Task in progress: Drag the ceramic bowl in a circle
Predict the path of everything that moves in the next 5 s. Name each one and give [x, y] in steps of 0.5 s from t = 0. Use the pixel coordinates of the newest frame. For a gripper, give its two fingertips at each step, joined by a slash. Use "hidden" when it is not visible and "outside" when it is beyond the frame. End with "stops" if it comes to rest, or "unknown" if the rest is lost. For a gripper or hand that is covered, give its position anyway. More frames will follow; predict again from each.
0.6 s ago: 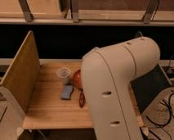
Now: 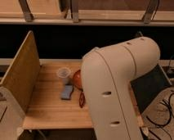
orange ceramic bowl: [83, 79] [83, 79] [83, 79] [83, 79] [83, 79] [83, 79] [83, 79] [80, 78] [77, 78] hidden hidden
clear plastic cup: [64, 75] [64, 75] [64, 75] [64, 75] [64, 75] [64, 75] [64, 75] [64, 75] [61, 75] stops
robot gripper: [89, 74]/[103, 75] [89, 74]/[103, 75] [89, 74]/[103, 75] [89, 74]/[103, 75] [86, 76]/[99, 77] [87, 77]/[98, 78] [91, 79]/[93, 79] [88, 78]/[91, 78] [85, 78]/[88, 78] [91, 80]/[94, 80] [87, 80]/[90, 80]

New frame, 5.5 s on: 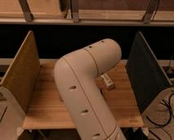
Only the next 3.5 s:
orange ceramic bowl: hidden [92, 79] [88, 77] [84, 76] [82, 77] [87, 79] [85, 78] [85, 78]
robot gripper: [83, 80]/[86, 79] [92, 79]/[95, 79] [92, 76]/[95, 75] [87, 74]/[90, 74] [85, 75]/[88, 75] [90, 77]/[93, 76] [88, 76]/[92, 75] [86, 76]/[94, 75]

